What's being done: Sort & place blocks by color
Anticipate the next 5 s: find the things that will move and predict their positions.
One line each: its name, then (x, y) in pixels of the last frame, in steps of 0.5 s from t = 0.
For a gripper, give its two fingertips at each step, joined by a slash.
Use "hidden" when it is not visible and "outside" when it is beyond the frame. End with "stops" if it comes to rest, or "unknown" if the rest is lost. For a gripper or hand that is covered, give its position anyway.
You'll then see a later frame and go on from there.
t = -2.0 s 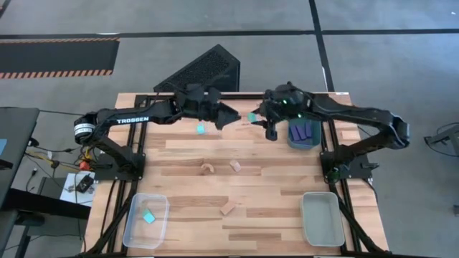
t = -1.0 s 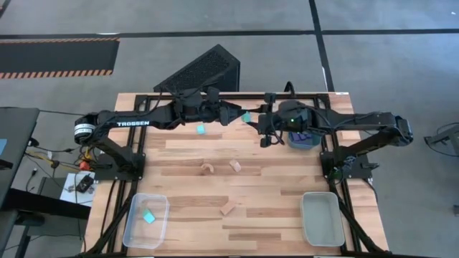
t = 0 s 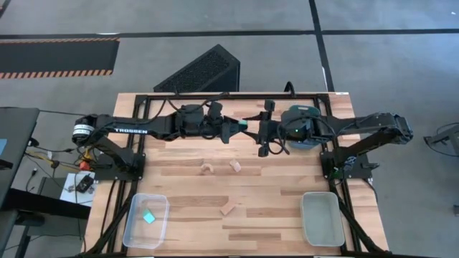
teal block: (242, 124) (197, 132) (177, 165) (157, 199) (157, 206) (160, 207) (164, 208) (165, 206) (165, 205) stops
robot's left gripper: (245, 125)/(246, 126) (199, 134)/(200, 135) (169, 174)/(170, 177) (153, 202)/(154, 204) (147, 206)/(149, 212) (147, 205)/(149, 212) (148, 205)/(150, 211) (150, 203)/(153, 210) (152, 200)/(155, 207) stops
robot's right gripper: (241, 131)/(243, 118) (227, 139)/(231, 128) (196, 136)/(201, 127) (194, 126)/(201, 120) (197, 132)/(204, 127) (195, 131)/(202, 126) (193, 133)/(199, 129) (200, 145)/(205, 141) (206, 143)/(211, 134) (211, 148)/(218, 139) (211, 149)/(219, 141)

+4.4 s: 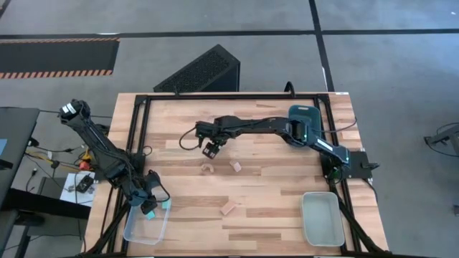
teal block: hidden hidden hidden hidden (176, 142) (175, 138) (174, 130) (174, 128) (174, 146) (165, 193) (162, 208)
robot's left gripper: (153, 199)/(156, 206) (154, 199)/(157, 206) (152, 198)/(156, 204) (156, 192)/(160, 197) (165, 141)/(169, 150) (167, 132)/(173, 146) (174, 123)/(180, 136) (178, 125)/(180, 130) (176, 143)/(178, 148) (161, 195)/(162, 200) (152, 207)/(157, 211)
robot's right gripper: (212, 148)/(219, 139) (211, 149)/(219, 140) (212, 150)/(219, 143) (210, 148)/(213, 145) (184, 144)/(186, 140) (175, 140)/(177, 138) (174, 132)/(176, 131) (175, 128)/(178, 127) (196, 137)/(201, 129) (209, 157)/(212, 149) (212, 164)/(213, 158)

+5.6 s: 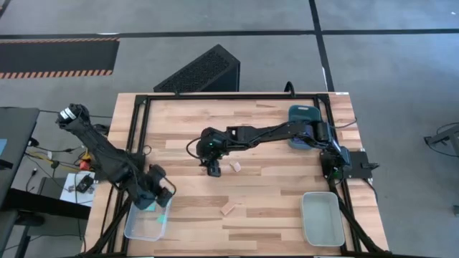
robot's left gripper: (165, 193)/(171, 197) (176, 167)/(182, 171) (182, 156)/(186, 163) (182, 150)/(186, 157) (182, 143)/(185, 150) (190, 125)/(194, 129) (198, 112)/(201, 114) (214, 122)/(216, 126) (228, 134)/(229, 140) (230, 143)/(233, 153) (220, 161)/(221, 171)
robot's right gripper: (200, 167)/(199, 158) (204, 163)/(204, 153) (207, 171)/(208, 162) (209, 168)/(211, 164) (225, 145)/(227, 143) (258, 138)/(260, 136) (275, 151)/(276, 148) (293, 150)/(294, 147) (293, 159)/(295, 157) (307, 178)/(309, 177) (321, 211)/(324, 210)

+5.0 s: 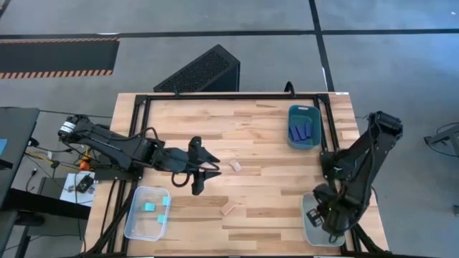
robot's left gripper: (220, 161)/(221, 171) (215, 160)/(216, 171) (216, 152)/(217, 163) (210, 150)/(212, 161) (197, 151)/(202, 161) (198, 145)/(203, 154) (199, 144)/(204, 153) (203, 137)/(208, 146) (237, 145)/(237, 156) (242, 152)/(242, 163) (241, 152)/(241, 163)
robot's right gripper: (321, 211)/(324, 210) (317, 220)/(323, 217) (281, 191)/(291, 188) (236, 156)/(244, 151) (230, 167)/(238, 160) (231, 168)/(236, 163) (234, 165)/(235, 164) (272, 172)/(273, 171) (319, 207)/(320, 206) (328, 224)/(329, 224) (325, 228)/(326, 228)

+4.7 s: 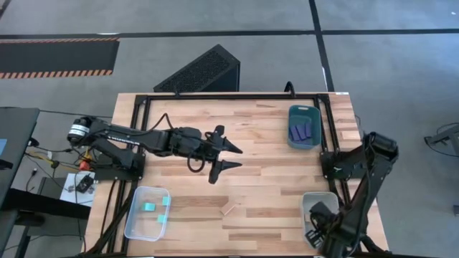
robot's left gripper: (242, 152)/(241, 163) (241, 152)/(240, 163) (238, 147)/(239, 158) (231, 138)/(232, 149) (227, 141)/(229, 152) (221, 149)/(222, 158) (215, 155)/(217, 164) (212, 149)/(215, 158) (211, 135)/(215, 145) (206, 137)/(210, 147) (200, 120)/(206, 130)
robot's right gripper: (325, 226)/(325, 226) (325, 227)/(326, 226) (320, 220)/(327, 215) (302, 207)/(311, 201) (268, 207)/(273, 197) (243, 215)/(241, 204) (227, 212)/(223, 200) (231, 214)/(227, 203) (241, 205)/(239, 200) (289, 199)/(289, 193) (325, 211)/(326, 206)

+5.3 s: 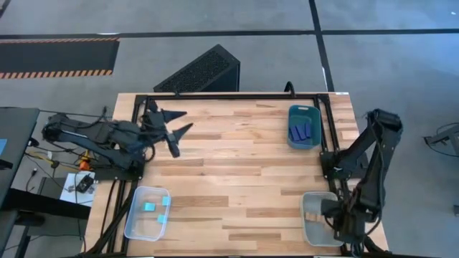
robot's left gripper: (187, 114)/(193, 123) (171, 102)/(176, 110) (186, 120)/(191, 128) (184, 105)/(189, 111) (210, 113)/(210, 113) (203, 119)/(203, 119) (199, 127)/(199, 127) (191, 131)/(191, 131) (185, 132)/(185, 132) (171, 134)/(171, 134) (174, 139)/(174, 139)
robot's right gripper: (334, 224)/(335, 216) (312, 221)/(315, 211) (288, 147)/(294, 141) (284, 149)/(284, 147) (276, 144)/(275, 143) (294, 136)/(294, 136) (319, 134)/(319, 134) (299, 142)/(299, 142) (296, 144)/(296, 144) (293, 150)/(293, 149) (288, 148)/(288, 147)

